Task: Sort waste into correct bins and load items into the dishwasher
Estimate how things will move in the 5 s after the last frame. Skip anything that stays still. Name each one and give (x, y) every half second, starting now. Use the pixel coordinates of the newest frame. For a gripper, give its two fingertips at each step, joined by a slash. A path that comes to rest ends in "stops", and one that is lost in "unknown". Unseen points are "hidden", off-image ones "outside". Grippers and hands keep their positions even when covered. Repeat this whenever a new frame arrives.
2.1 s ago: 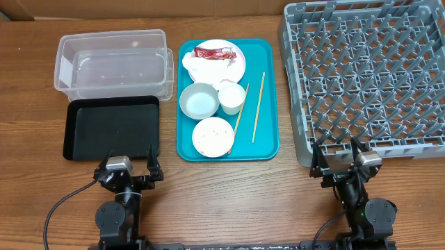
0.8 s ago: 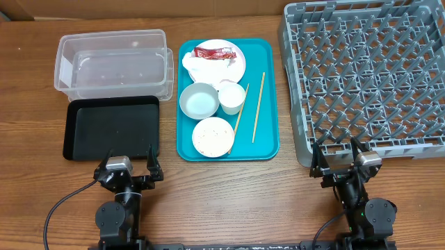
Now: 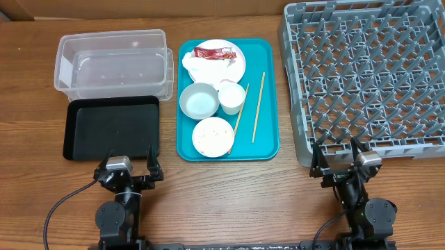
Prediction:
robot's left gripper: (114, 150)/(150, 145) (114, 150)/(150, 145) (114, 150)/(150, 145) (114, 150)/(150, 145) (114, 150)/(150, 145) (114, 150)/(150, 145) (114, 150)/(150, 145) (114, 150)/(150, 145) (114, 150)/(150, 145) (114, 149)/(150, 145) (107, 141)/(146, 139)
robot's right gripper: (315, 144)/(351, 138) (315, 144)/(351, 138) (315, 144)/(351, 138) (315, 144)/(351, 138) (314, 144)/(349, 137) (317, 141)/(354, 132) (319, 141)/(357, 130) (324, 112)/(363, 102) (325, 95)/(365, 87) (318, 93)/(355, 84) (318, 93)/(355, 84)

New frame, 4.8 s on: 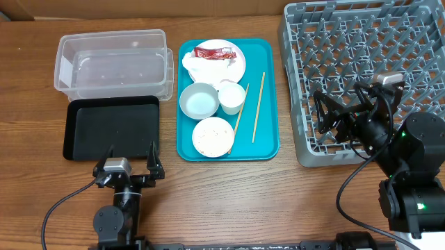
red wrapper: (214, 53) (214, 53) (214, 53) (214, 53) (214, 53) hidden (214, 53) hidden hidden (220, 61) (215, 47)
robot's left gripper: (114, 145)/(151, 142) (97, 139)/(139, 137) (120, 139)/(160, 145) (128, 89)/(167, 99) (161, 35)/(199, 45) (210, 49)/(241, 56) (201, 53)/(228, 41) (203, 69)/(228, 53) (207, 71)/(223, 61) (215, 67)/(215, 67) (207, 45)/(207, 45)
robot's right gripper: (317, 94)/(355, 84) (318, 93)/(355, 83) (318, 91)/(356, 81) (317, 93)/(354, 83) (314, 95)/(350, 87) (313, 98)/(349, 91) (312, 104)/(346, 97) (301, 109)/(333, 103) (295, 113)/(323, 107) stops

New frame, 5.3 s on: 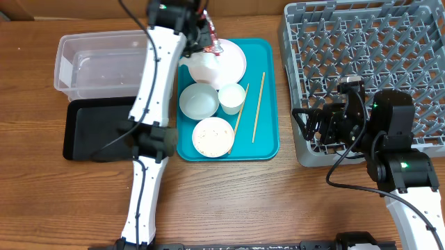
red wrapper: (211, 36) (176, 47) (147, 56) (146, 61) stops
crumpled white napkin: (200, 64) (159, 66) (125, 68) stops
white cup: (232, 98) (232, 98) (232, 98) (232, 98) (232, 98) (232, 98) (232, 98) (235, 95) (245, 86) (255, 78) (265, 66)
robot's left gripper: (195, 47)/(195, 47) (132, 48)/(135, 47) (102, 54)/(128, 44) (89, 36)/(118, 25) (113, 33)/(147, 26) (190, 67)/(216, 68) (222, 90)/(235, 94) (224, 90)/(224, 90) (230, 89)/(230, 89) (243, 75)/(243, 75) (252, 63)/(252, 63)
robot's right gripper: (295, 113)/(323, 107) (295, 112)/(322, 107) (295, 112)/(322, 107) (295, 112)/(322, 108) (295, 111)/(322, 109) (295, 111)/(322, 109) (295, 111)/(322, 109) (295, 111)/(322, 109) (296, 106)/(322, 106) (283, 93)/(300, 90) (278, 92)/(286, 81)

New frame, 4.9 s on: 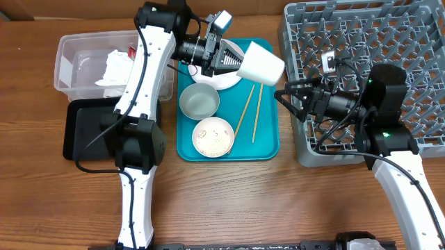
white cup: (261, 65) (282, 69) (282, 69) (280, 65) (298, 65) (319, 89) (330, 110) (325, 133) (322, 138) stops
robot's left gripper: (250, 64)/(250, 64) (271, 71)/(271, 71) (270, 71)/(270, 71) (268, 68)/(268, 68) (259, 67)/(260, 59) (211, 54)/(215, 47) (155, 41)/(173, 40) (148, 43)/(168, 42) (146, 43)/(168, 42) (151, 41)/(175, 39) (163, 57)/(183, 55)
robot's right gripper: (278, 94)/(286, 84) (281, 80)/(291, 69) (282, 79)/(290, 69) (282, 80)/(288, 73) (310, 73)/(316, 70) (320, 97)/(332, 104) (327, 119)/(348, 126) (317, 131)/(340, 138) (315, 110)/(346, 121) (278, 75)/(302, 81) (241, 91)/(265, 96)

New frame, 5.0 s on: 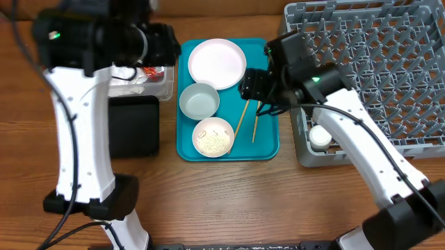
pale pink bowl: (213, 137) (213, 137) (213, 137) (213, 137) (213, 137) (213, 137) (217, 127) (192, 109) (148, 103) (136, 119) (118, 118)
portion of rice: (212, 141) (212, 141) (212, 141) (212, 141) (212, 141) (212, 141) (217, 132) (189, 114) (142, 109) (129, 127) (115, 142)
robot's left gripper: (163, 57)/(183, 55) (215, 103)/(230, 103) (232, 127)/(245, 127) (229, 133)/(237, 133) (231, 142)/(236, 142) (233, 141)/(233, 142) (237, 133)/(238, 133) (216, 110)/(216, 110) (163, 98)/(163, 98) (141, 113)/(141, 113) (118, 111)/(118, 111)
robot's right gripper: (241, 91)/(265, 96) (246, 96)/(272, 103) (317, 71)/(342, 89) (317, 78)/(343, 94) (317, 78)/(343, 94) (316, 79)/(343, 94) (316, 80)/(343, 95) (316, 81)/(343, 95) stops

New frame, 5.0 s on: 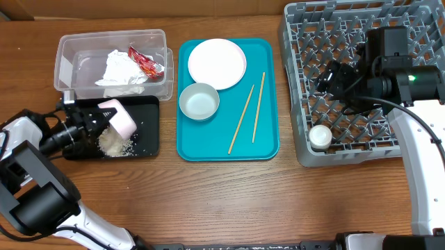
pale pink bowl: (118, 118) (118, 117) (118, 116) (120, 112) (151, 108) (209, 122) (207, 135) (199, 137) stops
robot's left gripper: (118, 111)/(118, 111) (110, 104)/(110, 104) (109, 107)/(109, 107) (108, 103)/(108, 103) (157, 96)/(157, 95) (226, 125)/(226, 125) (222, 137)/(222, 137) (214, 141)/(222, 143) (209, 112)/(223, 114) (133, 72)/(156, 65) (116, 73)/(155, 61)
robot's right gripper: (316, 84)/(344, 98) (316, 84)/(344, 99) (316, 85)/(344, 100) (316, 87)/(344, 101) (316, 87)/(345, 102) (315, 87)/(345, 102) (315, 87)/(345, 101) (315, 84)/(345, 98) (304, 71)/(333, 84) (239, 98)/(263, 99) (214, 133)/(233, 132)

